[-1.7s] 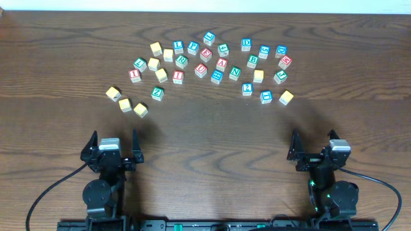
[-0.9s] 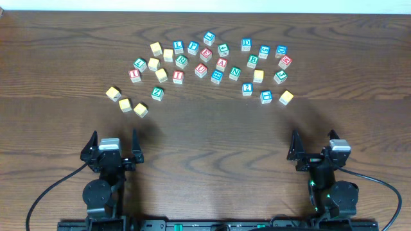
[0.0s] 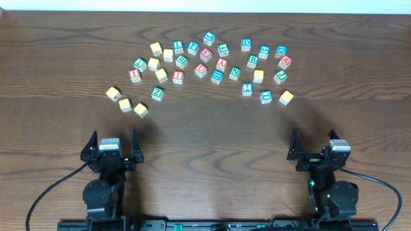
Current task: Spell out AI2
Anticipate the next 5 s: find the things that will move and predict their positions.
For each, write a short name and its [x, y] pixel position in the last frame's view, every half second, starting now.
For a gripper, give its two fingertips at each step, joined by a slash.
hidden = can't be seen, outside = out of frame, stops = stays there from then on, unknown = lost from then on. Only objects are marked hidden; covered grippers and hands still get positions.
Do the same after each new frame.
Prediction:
robot's left gripper: [98, 132]/[134, 131] [98, 132]/[134, 131] [98, 132]/[134, 131] [98, 132]/[133, 131] [98, 133]/[133, 131] [97, 129]/[133, 128] [95, 87]/[133, 90] [101, 60]/[137, 63] [111, 63]/[144, 62] stops
robot's right gripper: [296, 130]/[329, 131] [296, 130]/[329, 131] [296, 130]/[329, 131] [296, 130]/[329, 131] [296, 130]/[329, 131] [296, 130]/[329, 131] [296, 130]/[329, 131] [296, 130]/[329, 131] [296, 130]/[330, 131] [292, 124]/[326, 121] [294, 86]/[331, 84]

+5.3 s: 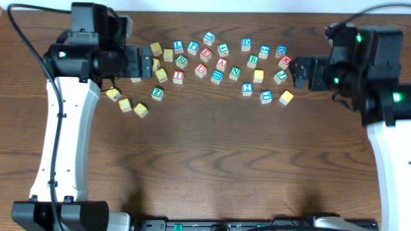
red letter A block: [222, 64] [222, 64] [222, 64] hidden hidden hidden hidden hidden hidden hidden [192, 94]
robot's left gripper: [117, 59]/[151, 61] [154, 57]/[184, 59] [192, 47]/[219, 52] [217, 57]/[237, 67] [215, 53]/[235, 61] [215, 54]/[233, 60] [214, 57]/[228, 63] [217, 59]/[226, 62] [217, 60]/[224, 63] [213, 40]/[222, 43] [191, 78]/[200, 79]
robot's right gripper: [290, 64]/[326, 63] [288, 58]/[323, 57] [289, 67]/[324, 66] [289, 74]/[325, 73] stops

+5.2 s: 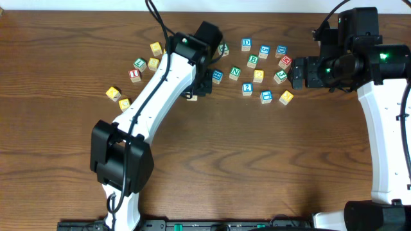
red letter A block: [192, 94] [187, 100] [182, 105] stops
robot's left gripper: [189, 89]/[197, 90] [179, 100]/[186, 99] [178, 104]/[187, 103] [179, 102]/[187, 103] [179, 102]/[188, 103] [178, 80]/[192, 81] [169, 52]/[183, 53] [173, 62]/[186, 63] [172, 70]/[184, 72] stops

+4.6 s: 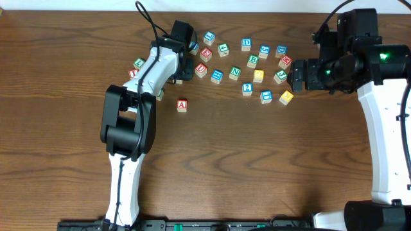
red letter I block: [178, 77] [178, 78] [178, 78] [178, 78] hidden [198, 104] [199, 105] stops
robot's left gripper: [173, 73]/[183, 74] [173, 73]/[183, 74] [173, 76]/[182, 77] [174, 75]/[182, 76] [172, 63]/[180, 64] [195, 91]/[204, 92] [196, 103]/[204, 104] [197, 105]/[204, 105] [196, 106]/[204, 107] [195, 107]/[204, 108] [178, 73]/[190, 73]
robot's right gripper: [289, 79]/[324, 78] [288, 79]/[323, 78] [288, 78]/[323, 78] [288, 78]/[323, 78] [288, 78]/[323, 78] [288, 79]/[323, 78] [288, 81]/[323, 81] [288, 81]/[323, 81] [288, 81]/[323, 81] [288, 79]/[323, 79] [282, 66]/[315, 68]

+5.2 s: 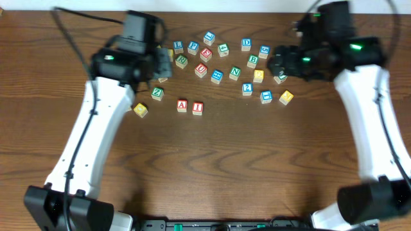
blue number 2 block: [247, 89] [247, 89] [247, 89] [247, 89] [248, 89] [248, 90] [243, 92] [231, 96] [218, 100] [215, 102] [215, 103]
robot's left gripper: [151, 62]/[165, 61] [115, 66]/[128, 62] [116, 70]/[129, 66] stops
robot's right gripper: [267, 65]/[296, 68] [240, 77]/[260, 79] [241, 82]/[256, 84] [242, 86]/[255, 87] [243, 86]/[254, 87] [245, 89]/[251, 90] [242, 86]/[248, 86] [214, 95]/[220, 95] [213, 101]/[220, 101] [211, 105]/[219, 104] [210, 106]/[222, 105]

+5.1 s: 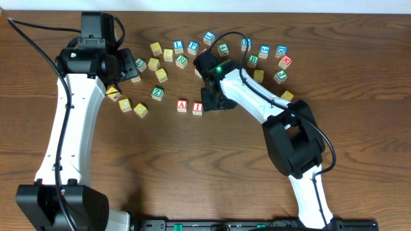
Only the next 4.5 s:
red letter A block: [182, 105] [182, 105] [182, 105] [182, 105] [182, 105] [183, 105] [184, 105] [189, 108] [190, 108] [193, 108]
robot's left gripper: [117, 70]/[129, 67] [133, 86]/[140, 85] [151, 93]/[152, 93] [161, 100]/[162, 100] [170, 104]/[171, 104] [176, 108]/[177, 108] [177, 105]/[178, 105] [183, 108]/[184, 108] [184, 110]/[185, 110] [187, 111]/[188, 111]
robot's right gripper: [210, 107]/[223, 106] [210, 95]/[226, 94] [229, 96]/[236, 96] [230, 104]/[231, 104] [228, 103]/[228, 103] stops

